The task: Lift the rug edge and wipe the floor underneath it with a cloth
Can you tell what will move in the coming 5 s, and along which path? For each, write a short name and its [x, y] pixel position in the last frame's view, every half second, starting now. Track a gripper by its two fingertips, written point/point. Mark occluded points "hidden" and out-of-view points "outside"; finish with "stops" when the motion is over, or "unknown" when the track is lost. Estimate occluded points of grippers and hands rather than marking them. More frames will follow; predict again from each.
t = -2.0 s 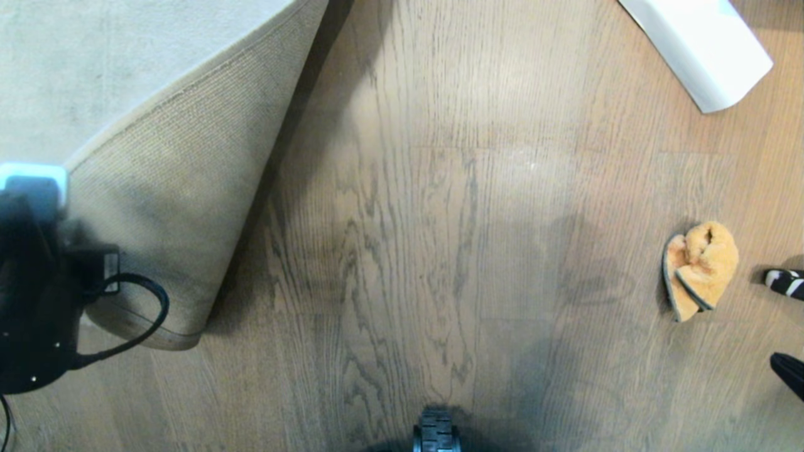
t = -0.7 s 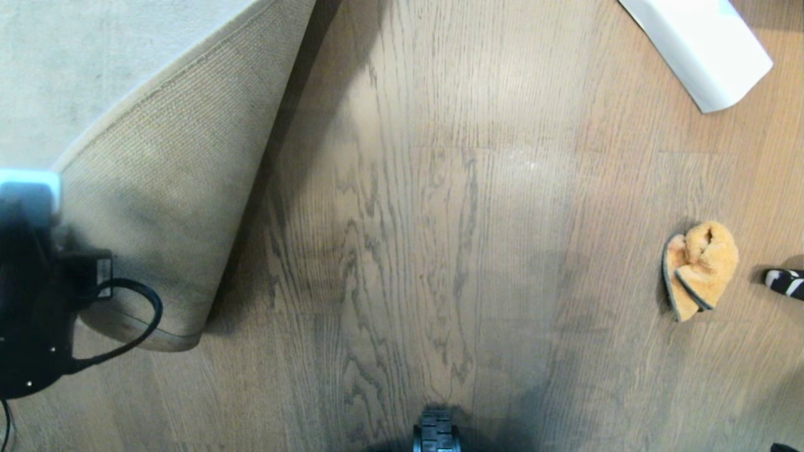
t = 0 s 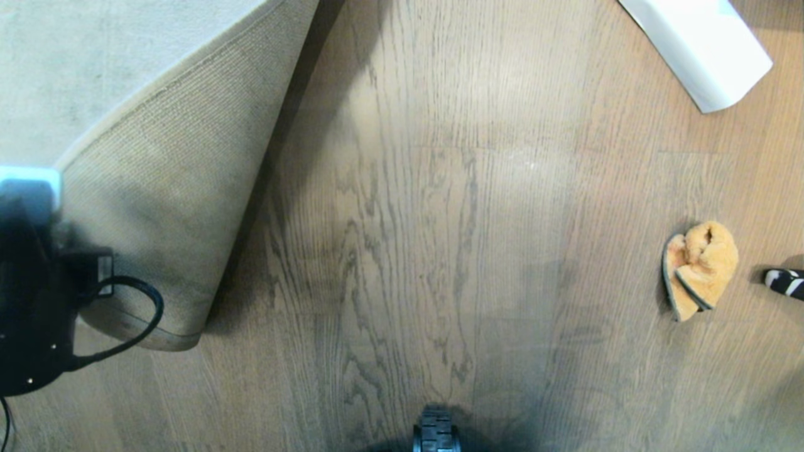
robot's left gripper: [36, 254]/[72, 251] [37, 253]/[73, 251] [37, 254]/[72, 252] [38, 252]/[73, 249] [40, 252]/[75, 250] [38, 253]/[74, 251] [32, 251]/[68, 248] [15, 248]/[53, 244] outside/[30, 241] [2, 249]/[41, 243] [17, 236]/[55, 229]

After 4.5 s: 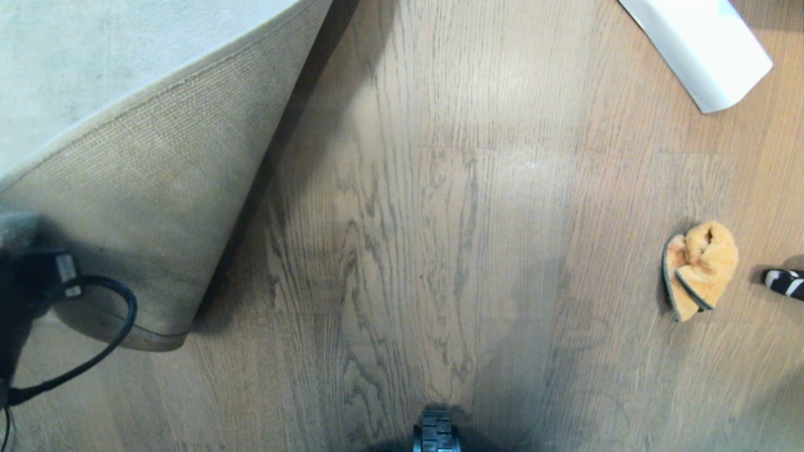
light grey rug: [133, 143] [143, 140] [153, 138] [164, 138] [177, 147] [191, 157] [201, 164] stops
robot's left gripper: [3, 248]/[42, 242] [17, 235]/[55, 228] [8, 235]/[45, 227] outside/[63, 225] outside/[75, 218] outside/[65, 205] outside/[86, 212] [14, 240]/[70, 231] [53, 243]/[56, 242] [162, 292]/[164, 292] [295, 360]/[297, 361]

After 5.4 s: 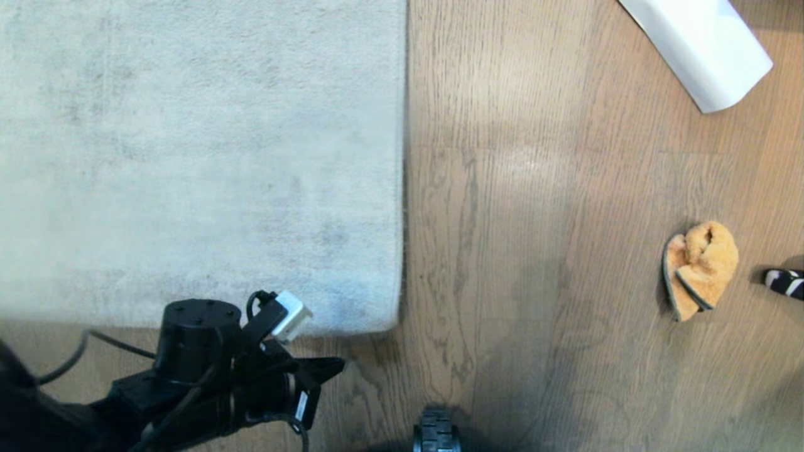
robot's left gripper: [343, 365]/[344, 366] [351, 345]/[352, 346] [350, 322]/[351, 323] [351, 296]/[351, 297] [349, 285]/[350, 286] [329, 286]/[330, 287] [264, 273]/[266, 273] [151, 295]/[153, 295] [102, 347]/[104, 348] [74, 424]/[77, 425] outside

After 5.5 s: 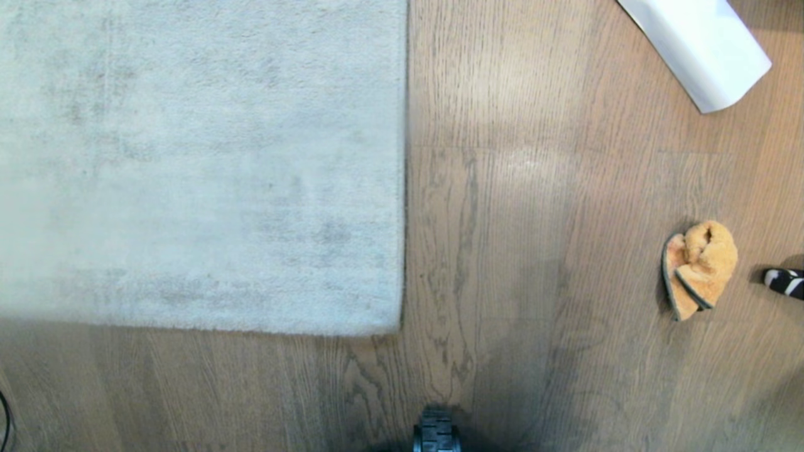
light grey rug: [201, 164] [201, 164] [201, 164] [201, 164] [201, 165] [202, 166] [204, 170] [205, 174] [206, 179] [208, 185] [212, 194]

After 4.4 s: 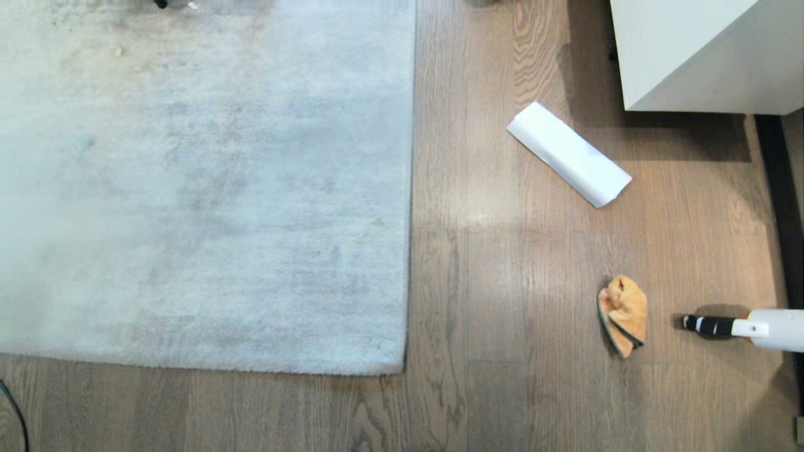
light grey rug: [207, 183] [210, 192] [217, 205] [227, 219] [233, 233] [240, 250] [245, 270] [246, 275] [246, 277] [247, 280] [249, 289]

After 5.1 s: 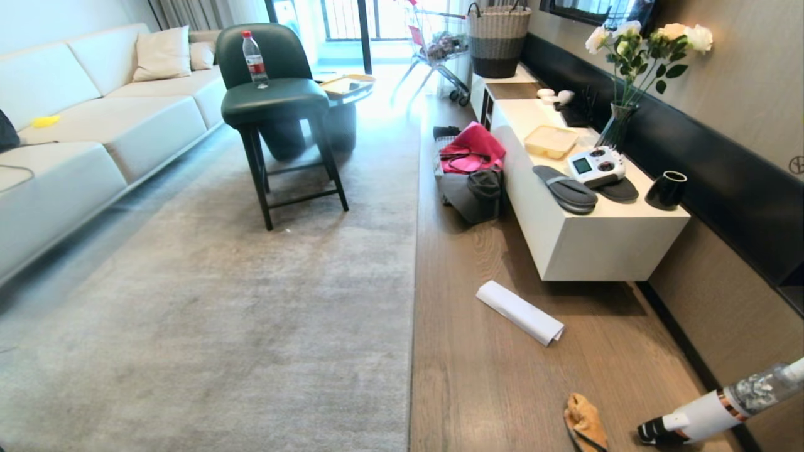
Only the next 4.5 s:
light grey rug: [250, 293] [252, 301] [256, 308] [259, 315] [263, 321] [264, 324] stops

